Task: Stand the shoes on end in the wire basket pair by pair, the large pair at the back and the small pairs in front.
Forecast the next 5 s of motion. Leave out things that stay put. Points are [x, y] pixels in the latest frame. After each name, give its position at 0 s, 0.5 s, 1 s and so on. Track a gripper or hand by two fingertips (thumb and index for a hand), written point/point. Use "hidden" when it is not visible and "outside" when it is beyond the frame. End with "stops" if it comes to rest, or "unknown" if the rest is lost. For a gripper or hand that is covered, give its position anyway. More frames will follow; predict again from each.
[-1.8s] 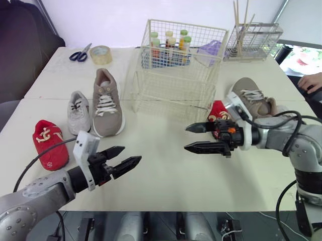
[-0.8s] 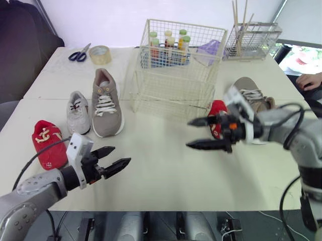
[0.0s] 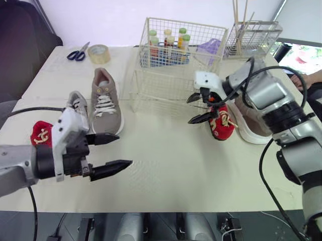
cream wire basket: [178, 71] [174, 76] [167, 84] [164, 90] [163, 94] [161, 96] [164, 98] stops
large taupe sneaker: [253, 109] [250, 108] [249, 108] [249, 108] [249, 108] [250, 108] [252, 110] [253, 111] [253, 109] [252, 107] [247, 106]
left gripper: [120, 137]/[133, 161] [108, 140]/[121, 162] [101, 141]/[113, 163] [103, 140]/[114, 162] [105, 137]/[116, 159] [107, 134]/[118, 155] [153, 139]/[164, 166] [179, 145]/[191, 176] [175, 150]/[187, 181] [170, 153]/[182, 182] [166, 153]/[178, 181]
right gripper: [186, 102]/[188, 123] [194, 109]/[193, 118] [193, 122]/[192, 127] [191, 132]/[189, 138] [188, 133]/[189, 146] [182, 130]/[187, 155] [252, 123]/[239, 135] [286, 120]/[264, 123] [275, 120]/[255, 121] [271, 112]/[255, 113] [263, 109]/[254, 110]
person's hand: [299, 89]/[293, 85] [297, 88]/[291, 84] [295, 87]/[289, 83] [294, 88]/[288, 84] [295, 89]/[289, 85] [295, 89]/[290, 85] [299, 92]/[294, 87] [302, 93]/[296, 89] [302, 95]/[296, 91] [303, 95]/[297, 91] [299, 94]/[293, 90]

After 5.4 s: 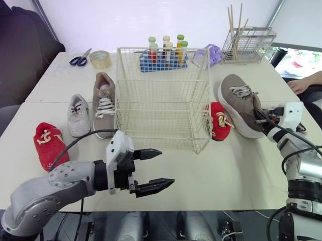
cream wire basket: [164, 99] [163, 97] [165, 95] [165, 95] [165, 95] [165, 95] [166, 95] [168, 95] stops
large taupe sneaker: [242, 106] [265, 35] [230, 25] [163, 113] [165, 133] [168, 153] [170, 140] [172, 103] [156, 76] [167, 78] [170, 78]
small white shoe: [287, 126] [289, 123] [290, 123] [290, 123] [290, 123] [290, 123] [291, 124] [293, 125] [294, 126] [294, 126] hidden
left gripper: [163, 153]/[175, 180] [144, 132]/[155, 155] [124, 125]/[134, 145] outside outside [147, 144]/[145, 165] [145, 134]/[146, 151] [141, 118]/[147, 130] [128, 91]/[138, 100] [138, 94]/[147, 104] [141, 93]/[149, 104]
right gripper: [258, 108]/[254, 109] [292, 48]/[287, 50] outside [195, 70]/[193, 84] [193, 87]/[196, 100] [191, 105]/[198, 116] [216, 79]/[223, 93] [259, 26]/[262, 44] [210, 76]/[207, 77] [202, 64]/[199, 72] [196, 72]/[191, 78]
person's hand: [295, 94]/[289, 89] outside [301, 90]/[296, 85] [302, 88]/[296, 84] [302, 89]/[296, 84] [301, 89]/[296, 84] [302, 90]/[297, 85] [304, 91]/[298, 87] [306, 93]/[302, 89] stops

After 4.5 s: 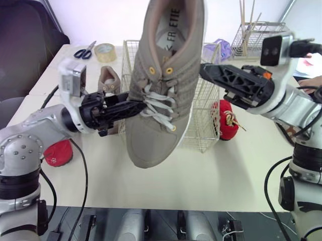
large taupe sneaker: [167, 78] [170, 78] [174, 77] [178, 69] [185, 52] [191, 35] [194, 41] [192, 52] [189, 55] stops
small white shoe: [294, 126] hidden hidden hidden hidden hidden hidden [290, 123] stops
left gripper: [138, 94]/[147, 104] [141, 93]/[149, 104] [143, 92]/[152, 104] [140, 93]/[150, 106] [127, 98]/[142, 111] [115, 102]/[133, 116] [115, 102]/[134, 116] [119, 102]/[136, 116] [100, 92]/[118, 105] [89, 87]/[105, 97] [94, 91]/[104, 97]
right gripper: [202, 64]/[199, 72] [196, 72]/[191, 78] [190, 80]/[184, 85] [189, 77]/[182, 80] [195, 55]/[188, 60] [201, 33]/[194, 40] [203, 41]/[195, 52] [208, 45]/[198, 61] [244, 17]/[238, 24] [246, 21]/[245, 29] [212, 55]/[216, 77]

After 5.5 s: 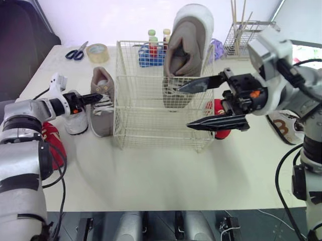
cream wire basket: [166, 95] [166, 95] [166, 95] [168, 94] [172, 95] [176, 97] [176, 97] [175, 97] [174, 97] stops
large taupe sneaker: [188, 55] [189, 56] [189, 55] [192, 54] [197, 55] [201, 57] [202, 57] [200, 58] [199, 58] [198, 57] [196, 58]
large taupe sneaker: [105, 102] [105, 102] [99, 92] [71, 56] [104, 22] [145, 13] [150, 24] [149, 41] [147, 48] [146, 54] [145, 58]
small white shoe: [287, 123] [287, 123] [287, 123] [289, 125] [294, 127] [297, 130] [298, 130] [297, 130] [296, 129] stops
left gripper: [99, 94]/[103, 96] [98, 96]/[102, 97] [92, 90]/[96, 92] [59, 54]/[64, 57] [86, 13]/[94, 15] [123, 0]/[134, 0] [128, 15]/[142, 19] [128, 41]/[147, 51] [120, 53]/[140, 67] [113, 65]/[133, 83] [124, 86]/[145, 107]
right gripper: [177, 90]/[186, 125] [181, 88]/[189, 124] [184, 84]/[191, 121] [194, 69]/[198, 105] [218, 60]/[214, 90] [233, 63]/[225, 90] [234, 64]/[225, 91] [230, 60]/[222, 87] [236, 59]/[226, 82] [242, 59]/[230, 77] [257, 73]/[242, 87]

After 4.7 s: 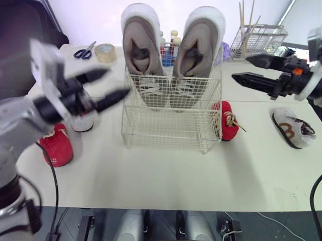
cream wire basket: [172, 97] [171, 98] [171, 99] [170, 99] [169, 99] [169, 99] [167, 99] [163, 97] [168, 97] stops
large taupe sneaker: [197, 57] [195, 59] [194, 60] [192, 61] [191, 61] [191, 61] [189, 60] [185, 58] [191, 57] stops
large taupe sneaker: [145, 57] [145, 58] [144, 60] [144, 61] [143, 61] [142, 61] [140, 61] [134, 59] [138, 57] [137, 56] [140, 56]
small white shoe: [294, 128] [293, 127] [293, 127] [293, 126] [296, 122] [299, 119] [301, 115] hidden [185, 105] [181, 124] [176, 115]
left gripper: [110, 69]/[130, 90] [134, 97]/[154, 118] [157, 124]/[178, 147] [175, 146]/[196, 170] [170, 148]/[190, 171] [165, 151]/[184, 173] [156, 150]/[173, 172] [123, 132]/[136, 151] [89, 101]/[95, 119] [145, 114]/[142, 132] [148, 117]/[152, 128]
right gripper: [245, 59]/[231, 75] [265, 83]/[250, 96] [284, 106]/[268, 116] [300, 125]/[283, 131] [302, 121]/[286, 128] [304, 117]/[289, 124] [298, 91]/[285, 97] [254, 13]/[253, 21] [192, 71]/[210, 110] [183, 91]/[209, 119] [185, 68]/[208, 102]
person's hand: outside outside outside outside outside outside outside [310, 80]/[305, 76] [300, 82]/[294, 78] outside outside

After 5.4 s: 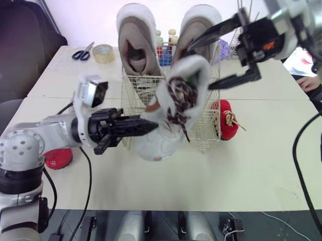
large taupe sneaker: [142, 56] [142, 56] [142, 56] [142, 56] [142, 56] [142, 56] [142, 56] [142, 56] [142, 56] [140, 56] [134, 57]
small white shoe: [172, 108] [159, 76] [160, 63] [167, 64] [179, 49] [213, 41] [204, 74] [198, 82] [192, 89] [185, 95] [179, 94]
left gripper: [150, 118]/[159, 125] [143, 97]/[150, 100] [145, 88]/[151, 90] [149, 89]/[156, 90] [143, 89]/[149, 99] [138, 114]/[146, 135] [134, 119]/[142, 139] [134, 119]/[142, 137] [134, 118]/[142, 135] [121, 113]/[130, 127] [68, 93]/[82, 98]
right gripper: [187, 50]/[208, 87] [192, 54]/[193, 66] [192, 58]/[187, 61] [187, 62]/[181, 67] [197, 43]/[191, 51] [226, 40]/[219, 49] [217, 70]/[210, 78] [212, 75]/[206, 88] [207, 80]/[202, 97] [216, 67]/[212, 87] [269, 0]/[264, 14]

